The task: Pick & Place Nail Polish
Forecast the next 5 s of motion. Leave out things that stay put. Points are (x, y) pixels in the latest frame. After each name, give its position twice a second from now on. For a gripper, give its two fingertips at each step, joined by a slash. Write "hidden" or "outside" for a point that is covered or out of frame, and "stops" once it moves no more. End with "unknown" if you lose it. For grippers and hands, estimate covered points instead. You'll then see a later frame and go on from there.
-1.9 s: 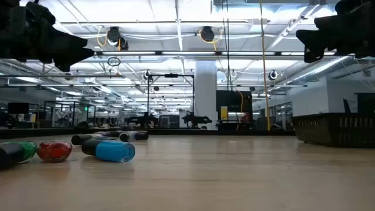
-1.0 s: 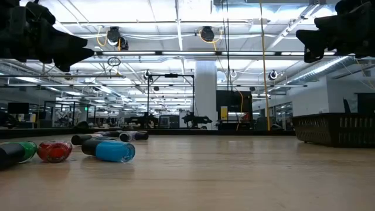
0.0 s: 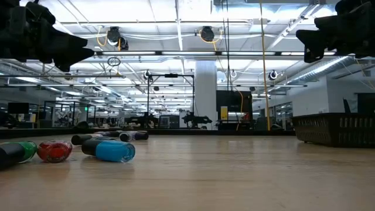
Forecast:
robot's left gripper: (95, 52)/(89, 43) (95, 52)/(89, 43) (95, 52)/(89, 43) (95, 52)/(89, 43) (95, 52)/(89, 43) (95, 52)/(89, 43) (95, 51)/(89, 41) (104, 58)/(107, 50) (120, 94)/(131, 92) (117, 122)/(130, 121) (111, 135)/(124, 135)

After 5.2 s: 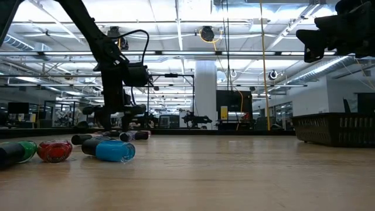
beige nail polish bottle: (119, 134) (118, 134) (134, 102) (151, 71) (168, 39) (186, 31) (205, 22) hidden hidden (217, 15) (219, 19)
robot's left gripper: (110, 136)/(124, 136) (105, 136)/(117, 137) (111, 137)/(113, 137) (131, 102)/(133, 101) (179, 31)/(180, 30) (210, 6)/(209, 4) (218, 2)/outside outside outside outside (227, 2)/(226, 0)
robot's right gripper: (311, 26)/(296, 37) (311, 26)/(296, 37) (311, 26)/(296, 37) (311, 26)/(296, 37) (311, 26)/(296, 37) (311, 23)/(296, 35) (306, 24)/(292, 38) (303, 33)/(290, 47) (298, 44)/(287, 58) (273, 56)/(268, 64) (229, 39)/(228, 51)

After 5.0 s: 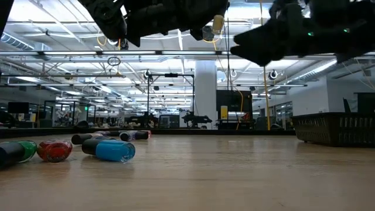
beige nail polish bottle: (219, 19) (220, 27) (220, 28) (220, 27) (223, 26) (246, 34) (292, 65) (322, 97) (329, 111) hidden hidden
robot's left gripper: (227, 2)/(226, 0) (228, 13)/(228, 11) (228, 14)/(228, 12) (228, 16)/(228, 13) (223, 12)/outside (191, 26)/(194, 8) (182, 49)/(187, 36) (174, 62)/(182, 53) (173, 66)/(180, 57) (170, 70)/(179, 60) (134, 96)/(149, 93)
robot's right gripper: (229, 39)/(228, 51) (209, 30)/(210, 43) (209, 33)/(210, 41) (210, 31)/(210, 35) (210, 32)/(209, 36) (238, 38)/(238, 43) (294, 82)/(294, 86) (333, 110)/(334, 113) (336, 124)/(338, 127) (316, 109)/(319, 117) (276, 48)/(273, 61)

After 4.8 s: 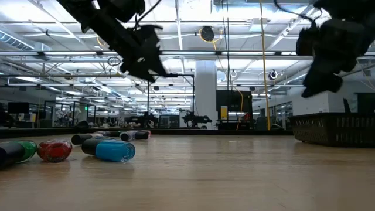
dark green nail polish bottle: (107, 135) (107, 135) (107, 135) (107, 135) (112, 135) (127, 108) (141, 81) (157, 49) (174, 31) (184, 37) (186, 40)
robot's left gripper: (154, 82)/(166, 78) (112, 104)/(127, 106) (105, 127)/(116, 131) (105, 136)/(115, 140) (108, 138)/(113, 139) (110, 138)/(111, 138) (127, 108)/(128, 108) (157, 50)/(158, 49) (167, 35)/(166, 32) (182, 45)/(181, 41) (180, 46)/(180, 42)
robot's right gripper: (301, 84)/(301, 95) (260, 7)/(255, 19) (255, 10)/(251, 21) (255, 10)/(251, 21) (255, 11)/(251, 22) (255, 11)/(251, 23) (255, 11)/(251, 23) (249, 18)/(245, 29) (230, 34)/(226, 36) (204, 31)/(201, 31) (196, 39)/(190, 41)

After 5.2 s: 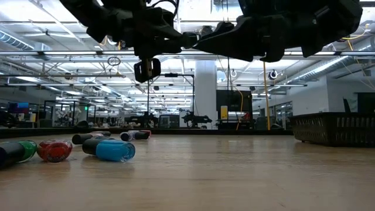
dark green nail polish bottle: (186, 40) (193, 39) (193, 35) (193, 38) (198, 38) (216, 49) (234, 59) (252, 66) (276, 53) (317, 14) (303, 35)
robot's left gripper: (180, 46)/(180, 42) (191, 43)/(191, 38) (186, 44)/(186, 39) (189, 44)/(189, 39) (189, 40)/(189, 35) (200, 33)/(198, 18) (195, 66)/(198, 52) (183, 38)/(185, 31) (165, 44)/(168, 38) (166, 47)/(169, 40) (166, 47)/(169, 41)
robot's right gripper: (195, 40)/(189, 41) (195, 36)/(189, 37) (198, 30)/(190, 32) (198, 32)/(192, 33) (196, 31)/(193, 32) (200, 23)/(197, 24) (218, 55)/(216, 57) (259, 66)/(258, 67) (271, 44)/(269, 47) outside outside

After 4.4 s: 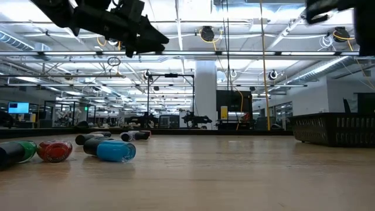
dark green nail polish bottle: (320, 9) (306, 31) (292, 52) (298, 82) (310, 96) (322, 113) hidden hidden hidden hidden hidden
robot's left gripper: (166, 47)/(169, 41) (166, 47)/(169, 40) (165, 51)/(168, 45) (165, 51)/(168, 44) (165, 49)/(169, 42) (165, 49)/(169, 42) (165, 49)/(169, 42) (157, 63)/(162, 57) (113, 108)/(122, 105) (104, 129)/(115, 129) (99, 139)/(110, 140)
robot's right gripper: outside outside (292, 39)/(288, 43) (307, 81)/(305, 83) (313, 93)/(313, 96) (326, 109)/(327, 112) (307, 85)/(307, 95) (286, 34)/(281, 46) (284, 41)/(280, 51) stops

